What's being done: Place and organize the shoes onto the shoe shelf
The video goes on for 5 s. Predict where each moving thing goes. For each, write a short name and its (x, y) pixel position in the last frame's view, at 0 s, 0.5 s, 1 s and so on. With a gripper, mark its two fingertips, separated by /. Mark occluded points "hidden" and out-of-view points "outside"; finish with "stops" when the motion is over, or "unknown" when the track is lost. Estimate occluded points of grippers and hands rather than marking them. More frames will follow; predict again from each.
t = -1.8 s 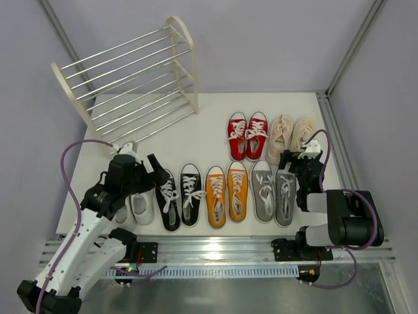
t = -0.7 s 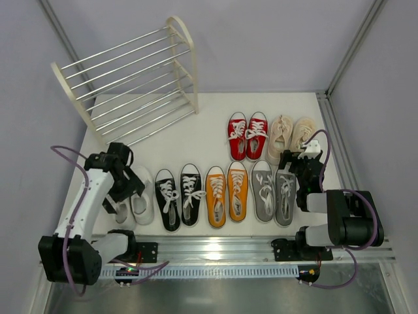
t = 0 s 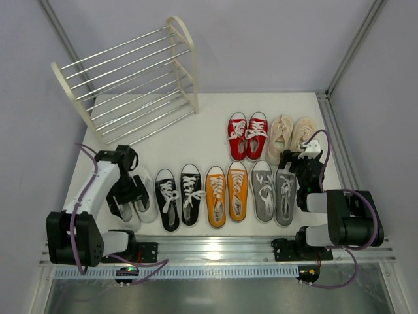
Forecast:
white sneaker, left foot: (123, 203) (123, 203) (123, 203) (124, 202) (127, 198) (133, 189) (138, 167) (162, 144) (187, 130) (188, 134) (188, 136)
white sneaker, right foot: (143, 194) (143, 194) (143, 194) (144, 194) (146, 191) (149, 185) (157, 162) (182, 146) (208, 135) (208, 142) (208, 145)
robot's left gripper: (123, 217)/(144, 208) (124, 208)/(144, 198) (129, 207)/(144, 199) (136, 206)/(137, 206) (141, 195)/(142, 195) (142, 192)/(143, 192) (139, 171)/(140, 171) (166, 157)/(167, 157) (194, 138)/(194, 138) (194, 143)/(196, 144) (186, 135)/(200, 137)

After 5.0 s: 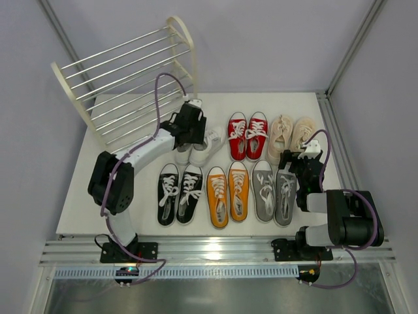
white sneaker, left foot: (188, 136) (186, 136) (183, 135) (161, 139) (123, 136) (116, 132) (110, 128) stops
white sneaker, right foot: (208, 145) (208, 145) (203, 143) (180, 141) (143, 133) (135, 128) (129, 122) stops
robot's left gripper: (186, 136)/(200, 139) (192, 142)/(203, 143) (197, 141)/(197, 141) (167, 142)/(168, 142) (135, 140)/(136, 140) (127, 132)/(128, 132) (120, 132)/(120, 132) (113, 129)/(126, 122) (126, 125)/(143, 117) (166, 167)/(187, 161) (175, 200)/(198, 194)

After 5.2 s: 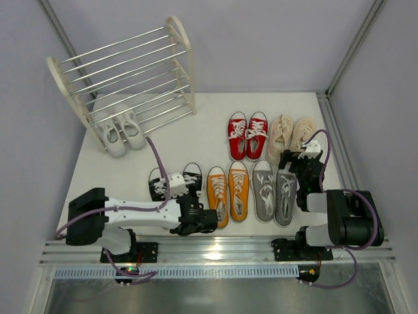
black sneaker, left foot: (162, 198) (162, 198) (165, 196) (168, 194) (170, 184) (170, 172) (171, 169) (170, 163) (163, 150) (160, 137) (155, 121)
black sneaker, right foot: (189, 194) (189, 194) (189, 193) (189, 192) (190, 183) (192, 170) (193, 167) (190, 160) (183, 147) (180, 131) (174, 112)
robot's left gripper: (164, 203)/(186, 196) (168, 207)/(190, 203) (169, 203)/(184, 200) (178, 196)/(178, 196) (177, 183)/(177, 183) (174, 170)/(185, 169) (179, 168)/(185, 168) (177, 160)/(181, 160) (170, 144)/(173, 144) (163, 131)/(166, 130) (163, 111)/(166, 109)

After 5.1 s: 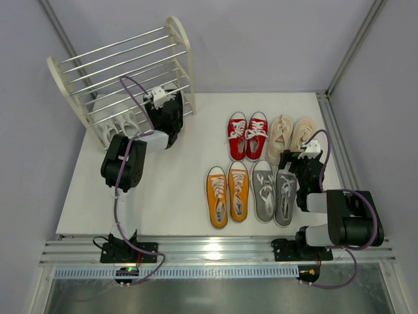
robot's left gripper: (162, 109)/(165, 107) (155, 110)/(157, 108) (152, 113)/(162, 106) (153, 104)/(171, 94) (155, 107)/(174, 98) (209, 164)/(232, 163) (216, 195)/(240, 193) (220, 203)/(242, 201) (221, 205)/(244, 203) (218, 202)/(239, 199) (217, 190)/(238, 188)

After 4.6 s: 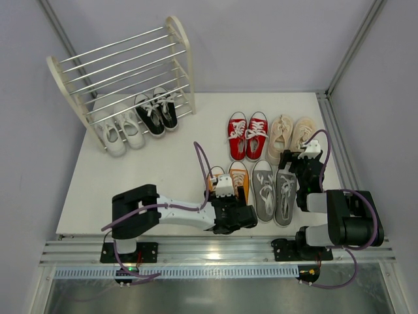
orange sneaker, left foot: (217, 197) (216, 196) (215, 195) (214, 195) (214, 193) (211, 190) (184, 182) (145, 135) (119, 108) (114, 99) (105, 97)
orange sneaker, right foot: (238, 191) (238, 191) (238, 191) (238, 191) (238, 190) (233, 188) (205, 179) (166, 128) (140, 100) (134, 91) (126, 90)
robot's left gripper: (217, 199)/(238, 196) (217, 189)/(238, 188) (212, 193)/(231, 195) (216, 197)/(234, 201) (219, 189)/(235, 192) (224, 186)/(225, 186) (195, 180)/(196, 180) (152, 127)/(153, 127) (128, 103)/(128, 103) (123, 94)/(123, 94) (113, 97)/(114, 97)

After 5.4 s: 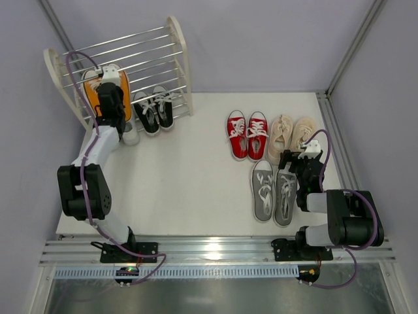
orange sneaker, left foot: (97, 97) (97, 96) (98, 91) (100, 87) (100, 91) stops
orange sneaker, right foot: (120, 92) (120, 90) (121, 86) (122, 81) (123, 84) stops
robot's left gripper: (109, 96)/(109, 96) (105, 94)/(106, 94) (111, 88)/(112, 88) (111, 83)/(112, 83) (99, 86)/(118, 80) (98, 82)/(121, 75) (164, 112)/(186, 110) (226, 127)/(247, 129) (237, 145)/(256, 149) (245, 144)/(262, 150) (240, 142)/(255, 145)

